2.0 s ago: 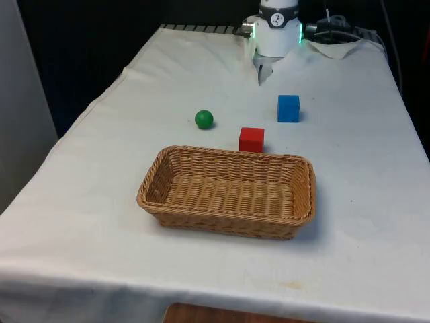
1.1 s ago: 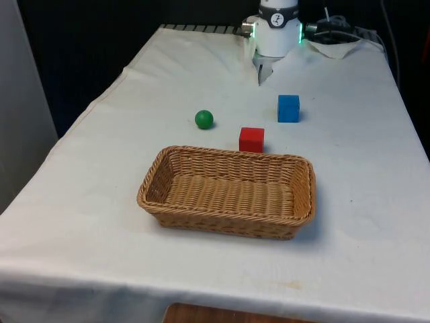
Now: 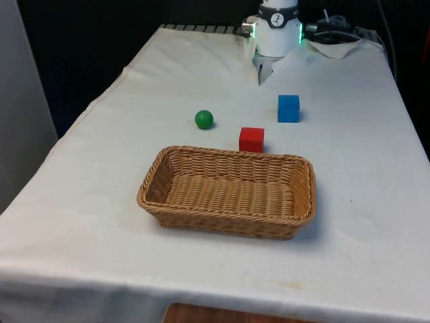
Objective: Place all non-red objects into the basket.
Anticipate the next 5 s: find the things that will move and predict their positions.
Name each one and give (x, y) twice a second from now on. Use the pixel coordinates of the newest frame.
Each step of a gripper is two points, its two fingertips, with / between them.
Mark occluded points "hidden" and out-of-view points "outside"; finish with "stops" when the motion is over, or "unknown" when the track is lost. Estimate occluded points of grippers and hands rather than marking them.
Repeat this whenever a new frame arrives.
blue cube: (288, 108) (288, 108) (288, 108) (288, 108) (288, 108) (288, 108) (288, 108) (288, 108) (288, 108) (288, 108) (290, 98)
black two-finger gripper: outside (263, 22)/(306, 20) (259, 46)/(302, 44) (262, 62)/(304, 62) (264, 78)/(306, 79) (265, 87)/(306, 89) (265, 93)/(305, 94) (268, 100)/(307, 102) (271, 104)/(304, 106) (274, 108)/(302, 109) (277, 102)/(302, 104)

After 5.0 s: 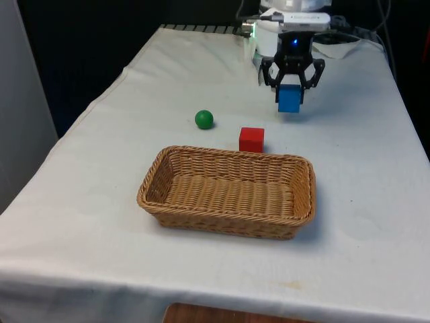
blue cube: (290, 98) (292, 84) (292, 70) (282, 67) (270, 79) (255, 96) (239, 119) (222, 148) (204, 176) (207, 182) (207, 182)
black two-finger gripper: (277, 102)/(302, 104) (278, 88)/(304, 90) (278, 74)/(306, 75) (268, 72)/(297, 74) (255, 84)/(285, 86) (239, 100)/(271, 103) (222, 123)/(254, 127) (205, 153)/(238, 155) (188, 179)/(220, 182) (187, 184)/(226, 188) (182, 174)/(230, 177)

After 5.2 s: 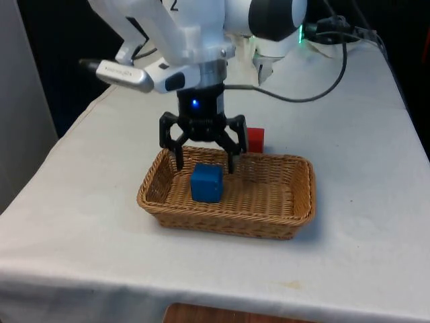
black two-finger gripper: (180, 170)/(231, 173) (179, 139)/(230, 141) (177, 110)/(227, 110) (181, 98)/(229, 98) (184, 87)/(231, 86) (186, 78)/(231, 77) (180, 78)/(224, 78) (174, 80)/(217, 80) (172, 84)/(215, 84) (172, 89)/(214, 89) (175, 95)/(215, 95)

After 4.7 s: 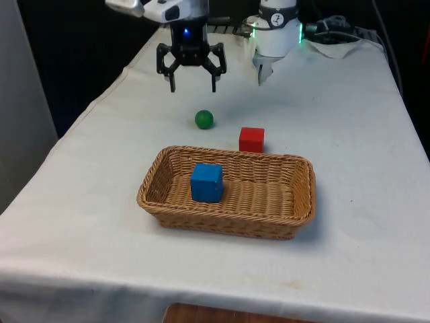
green ball: (204, 120) (204, 120) (204, 120) (204, 120) (204, 120) (204, 120) (207, 120) (207, 112) (210, 100) (216, 87) (226, 90)
black two-finger gripper: (173, 92)/(214, 92) (176, 98)/(216, 97) (179, 104)/(219, 102) (182, 110)/(221, 108) (185, 114)/(223, 113) (188, 120)/(226, 119) (196, 126)/(221, 125) (197, 120)/(218, 119) (199, 109)/(221, 107) (206, 98)/(228, 95) (215, 100)/(240, 97)

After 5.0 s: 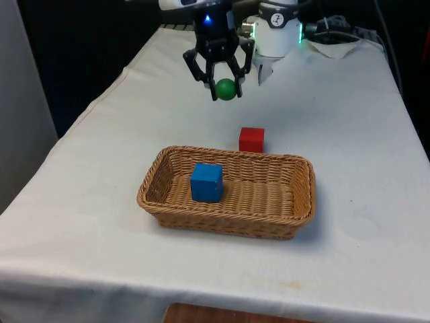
green ball: (226, 90) (238, 104) (252, 122) (263, 145) (266, 167) (268, 176) stops
black two-finger gripper: (215, 100)/(240, 97) (226, 115)/(253, 112) (239, 133)/(267, 131) (250, 156)/(278, 154) (249, 174)/(282, 172) (241, 178)/(289, 174) (241, 159)/(292, 153) (243, 134)/(294, 127) (241, 111)/(292, 104) (239, 94)/(290, 87) (246, 84)/(296, 76)

